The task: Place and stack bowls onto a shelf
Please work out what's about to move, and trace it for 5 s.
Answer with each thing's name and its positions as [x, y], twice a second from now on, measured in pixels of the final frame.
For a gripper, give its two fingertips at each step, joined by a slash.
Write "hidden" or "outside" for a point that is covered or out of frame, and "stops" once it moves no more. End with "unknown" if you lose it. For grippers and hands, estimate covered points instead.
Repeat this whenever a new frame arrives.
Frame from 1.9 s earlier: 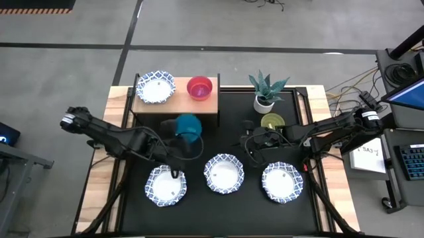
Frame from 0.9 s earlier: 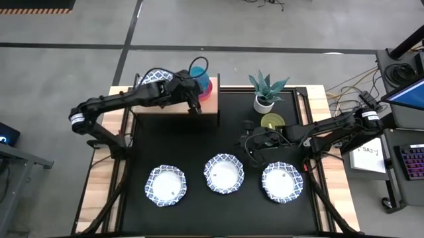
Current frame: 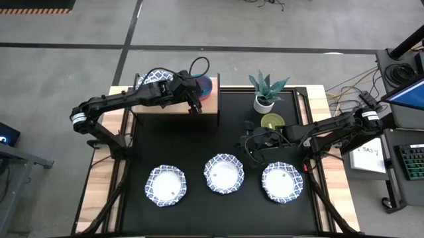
blue-and-white patterned plate: [224, 173] [224, 173] [224, 173] [224, 173] [224, 173] [223, 173] [221, 175] [211, 164] [180, 116] [157, 86] [156, 86]
left gripper: [192, 84]/[201, 91] [187, 109]/[197, 118] [199, 149]/[199, 155] [203, 156]/[202, 162] [207, 163]/[205, 169] [209, 170]/[207, 175] [207, 173]/[206, 175] [198, 160]/[196, 163] [166, 115]/[165, 117] [145, 86]/[143, 89] [143, 85]/[142, 88]

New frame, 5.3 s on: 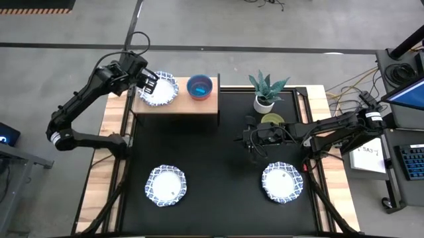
green translucent bowl: [272, 124] [272, 124] [272, 124] [272, 124] [272, 124] [272, 124] [266, 125] [259, 126] [230, 105] [206, 84] [201, 79]
left gripper: [145, 87]/[144, 89] [162, 108]/[162, 113] [180, 130]/[180, 136] [193, 145]/[193, 152] [194, 145]/[195, 152] [187, 131]/[189, 138] [185, 129]/[186, 136] [183, 128]/[184, 135] [179, 128]/[181, 135] [177, 128]/[178, 135] [175, 128]/[177, 136]
right gripper: [234, 138]/[235, 141] [237, 137]/[238, 141] [241, 136]/[242, 141] [248, 132]/[251, 137] [262, 123]/[267, 128] [266, 125]/[270, 128] [265, 127]/[268, 129] [263, 128]/[265, 130] [235, 110]/[234, 113] [210, 91]/[208, 94] [205, 86]/[202, 90]

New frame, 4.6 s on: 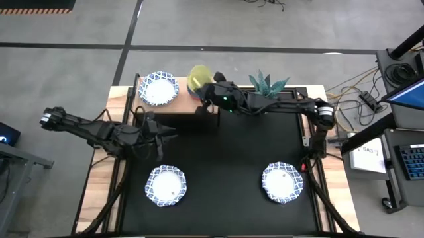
blue-and-white patterned plate: [166, 186] [166, 186] [166, 186] [166, 186] [166, 186] [166, 186] [166, 186] [167, 186] [170, 188] [172, 190] [171, 126]
left gripper: [176, 128]/[178, 136] [175, 128]/[176, 136] [175, 130]/[177, 137] [179, 139]/[180, 146] [181, 154]/[181, 161] [174, 169]/[172, 175] [162, 179]/[158, 184] [158, 176]/[155, 180] [160, 178]/[158, 181] [162, 179]/[160, 182] [155, 122]/[153, 125]
right gripper: [204, 86]/[201, 89] [205, 87]/[202, 90] [204, 93]/[198, 99] [204, 114]/[202, 120] [213, 129]/[213, 135] [221, 131]/[222, 136] [231, 135]/[232, 139] [230, 138]/[231, 140] stops

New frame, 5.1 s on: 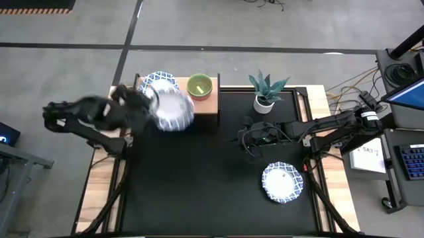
blue-and-white patterned plate: [171, 110] [152, 81] [154, 84] [156, 86] stops
left gripper: [154, 108]/[152, 110] [138, 81]/[137, 84] [142, 82]/[139, 86] [145, 84]/[141, 87] [148, 85]/[143, 89] [165, 108]/[163, 114] [182, 131]/[182, 138] [188, 139]/[188, 147] [191, 143]/[191, 153] [195, 147]/[193, 158] [195, 147]/[193, 158]
right gripper: [230, 139]/[231, 141] [230, 139]/[231, 141] [230, 139]/[231, 141] [230, 139]/[231, 141] [230, 139]/[231, 141] [230, 139]/[231, 141] [230, 139]/[231, 141] [233, 141]/[235, 144] [238, 144]/[240, 147] [242, 146]/[246, 151] [256, 156]/[260, 160]

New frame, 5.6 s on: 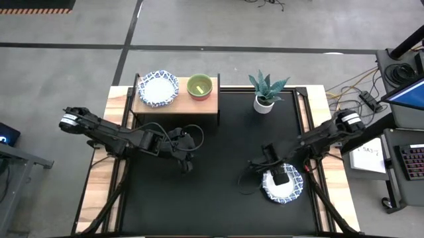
blue-and-white patterned plate: [282, 182] [266, 180] [231, 167] [213, 153] [212, 151] [210, 149] [209, 149] [211, 154] [210, 154] [192, 128] [162, 93]
left gripper: [195, 147]/[193, 158] [197, 145]/[196, 157] [200, 144]/[199, 156] [201, 145]/[199, 156] [200, 145]/[199, 155] [200, 145]/[199, 155] [199, 146]/[198, 154] [198, 149]/[197, 154] [195, 149]/[193, 152] [175, 122]/[174, 126] [147, 92]/[145, 96]
right gripper: [272, 167]/[276, 172] [264, 167]/[266, 169] [238, 157]/[240, 160] [223, 146]/[224, 149] [221, 144]/[222, 147] [219, 143]/[220, 146] [218, 141]/[219, 146] [216, 141]/[219, 149] [218, 134]/[220, 146] [233, 128]/[234, 139] [241, 128]/[241, 137]

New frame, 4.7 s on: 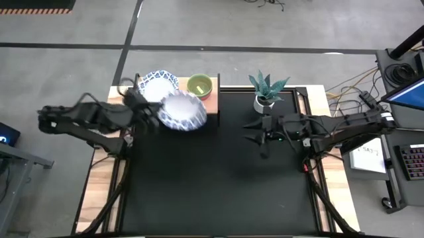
blue-and-white patterned plate: [182, 111] [150, 81] [152, 81] [153, 85] [155, 85] stops
left gripper: [164, 106]/[162, 109] [135, 83]/[134, 87] [138, 83]/[137, 86] [140, 84]/[138, 88] [143, 86]/[142, 90] [145, 89]/[146, 97] [153, 101]/[155, 111] [164, 126]/[167, 134] [178, 159]/[178, 164] [175, 150]/[175, 153] [172, 141]/[172, 143]
right gripper: [242, 127]/[243, 137] [240, 128]/[240, 137] [238, 129]/[238, 138] [238, 129]/[238, 138] [238, 129]/[238, 138] [238, 129]/[238, 138] [239, 131]/[239, 139] [240, 136]/[242, 145] [242, 143]/[249, 153] [249, 138]/[253, 148] [256, 133]/[257, 142]

